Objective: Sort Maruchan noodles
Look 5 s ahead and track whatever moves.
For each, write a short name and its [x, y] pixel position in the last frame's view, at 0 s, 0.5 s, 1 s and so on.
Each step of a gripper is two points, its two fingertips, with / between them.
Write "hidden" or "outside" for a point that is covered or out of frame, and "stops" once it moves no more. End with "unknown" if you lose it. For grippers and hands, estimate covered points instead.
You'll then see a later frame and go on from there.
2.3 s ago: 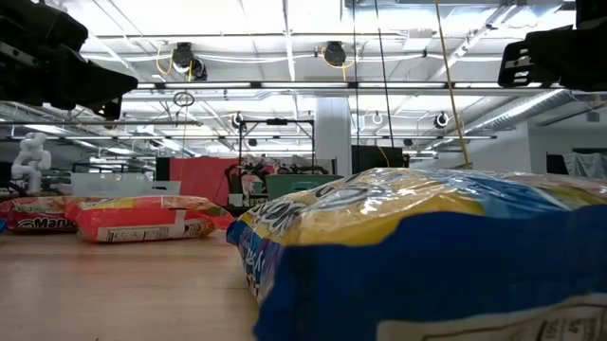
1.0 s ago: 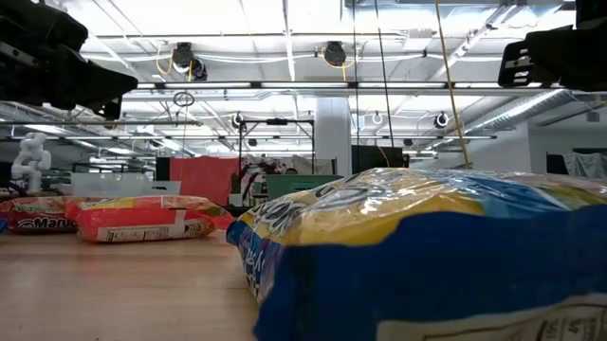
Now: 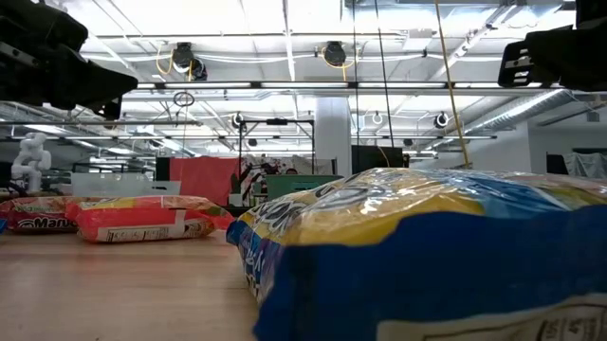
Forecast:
robot's left gripper: [135, 85]/[134, 85] [135, 85]/[134, 85] [135, 85]/[134, 84] [135, 84]/[134, 83] [135, 84]/[134, 83] [135, 84]/[134, 83] [135, 84]/[134, 83] [135, 84]/[134, 83] [135, 84]/[134, 83] [137, 45]/[135, 44] outside
robot's right gripper: [534, 51]/[534, 51] [520, 56]/[520, 56] outside outside outside outside outside/[416, 2] [408, 2]/[410, 9] [381, 11]/[383, 18] [385, 28]/[388, 35] [399, 58]/[401, 62]

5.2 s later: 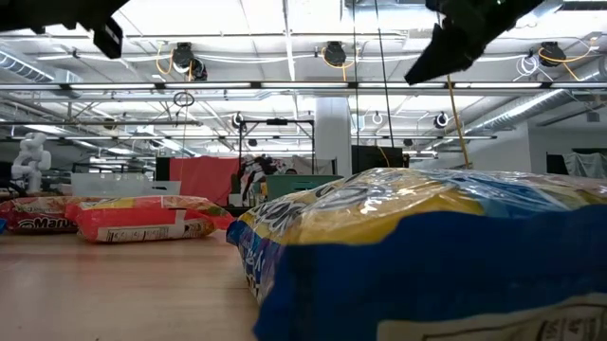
robot's left gripper: outside outside outside outside outside outside outside outside outside outside [217, 13]/[216, 6]
robot's right gripper: [409, 77]/[412, 80] [435, 106]/[438, 106] [448, 133]/[461, 138] [502, 172]/[521, 167] [514, 207]/[529, 199] [505, 227]/[521, 221] [493, 227]/[507, 223] [497, 225]/[498, 225] [513, 218]/[513, 218] [477, 177]/[477, 177] [453, 157]/[453, 157]

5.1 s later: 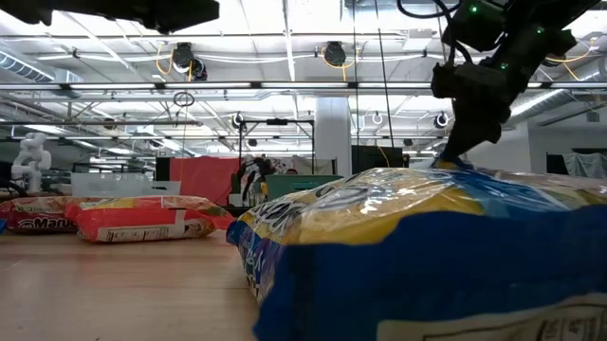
blue and yellow soy sauce ramen packet: [457, 193] [439, 177] [424, 160] [408, 142] [400, 135] [392, 125] [383, 107] [381, 103] [381, 106] [381, 109] [380, 111]
robot's left gripper: [222, 15]/[221, 9] [245, 31]/[249, 30] [283, 56]/[291, 53] [320, 77]/[323, 68] [335, 111]/[340, 100] [336, 129]/[347, 120] [339, 124]/[348, 116] [342, 116]/[347, 111] [341, 118]/[344, 116] stops
robot's right gripper: [445, 152]/[445, 152] [418, 132]/[418, 132] [410, 123]/[410, 123] [396, 82]/[396, 82] [394, 79]/[394, 79] [383, 59]/[383, 59] [376, 41]/[376, 41] [375, 41]/[375, 41] [374, 47]/[375, 49] [379, 40]/[381, 63] [383, 48]/[385, 63]

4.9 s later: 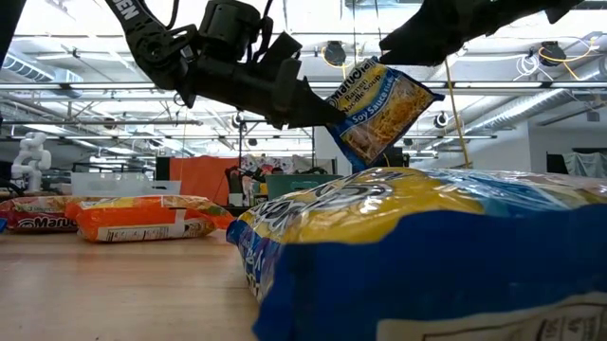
blue and yellow soy sauce ramen packet: [380, 112] [381, 108] [381, 106] [381, 108] [382, 111] [393, 112] [419, 100] [433, 95] [450, 101] [474, 121] [493, 140]
robot's left gripper: [341, 118]/[344, 116] [342, 116]/[345, 115] [342, 117]/[345, 115] [341, 119]/[344, 118] [335, 123]/[342, 120] [333, 122]/[345, 115] [328, 125]/[339, 117] [328, 124]/[339, 117] [319, 94]/[329, 84] [316, 84]/[326, 74] [316, 86]/[325, 76]
robot's right gripper: [382, 45]/[383, 59] [388, 68]/[392, 83] [366, 94]/[372, 105] [366, 94]/[369, 100] [367, 96]/[369, 100] [381, 100]/[383, 103] [415, 84]/[416, 84] [425, 90]/[425, 86] [439, 100]/[436, 96] [468, 120]/[462, 117] [485, 138]/[478, 136]

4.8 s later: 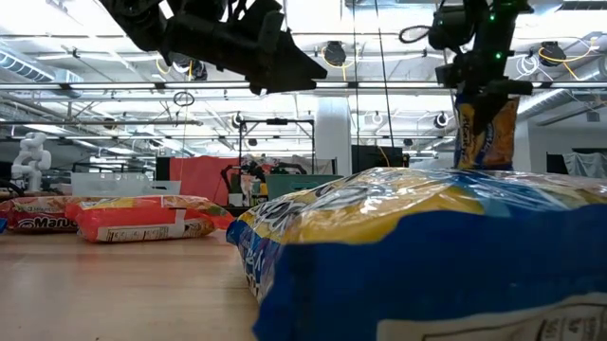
blue and yellow soy sauce ramen packet: [486, 133] [504, 151] [505, 168] hidden hidden hidden hidden hidden hidden hidden hidden
robot's left gripper: [316, 85]/[326, 74] [315, 87]/[325, 76] [315, 88]/[324, 78] [315, 90]/[324, 81] [315, 90]/[324, 80] [315, 90]/[323, 82] [321, 78]/[328, 64] [325, 51]/[325, 26] [305, 53]/[283, 22] [291, 74]/[264, 49] [276, 98]/[246, 76]
robot's right gripper: [476, 130]/[470, 127] [495, 149]/[487, 148] [497, 156]/[487, 154] [485, 127]/[476, 122] [453, 91]/[451, 99] [412, 84]/[403, 95] [442, 117]/[428, 132] [471, 57]/[458, 90] [428, 14]/[406, 64] [411, 69]/[387, 105] [442, 139]/[413, 151]

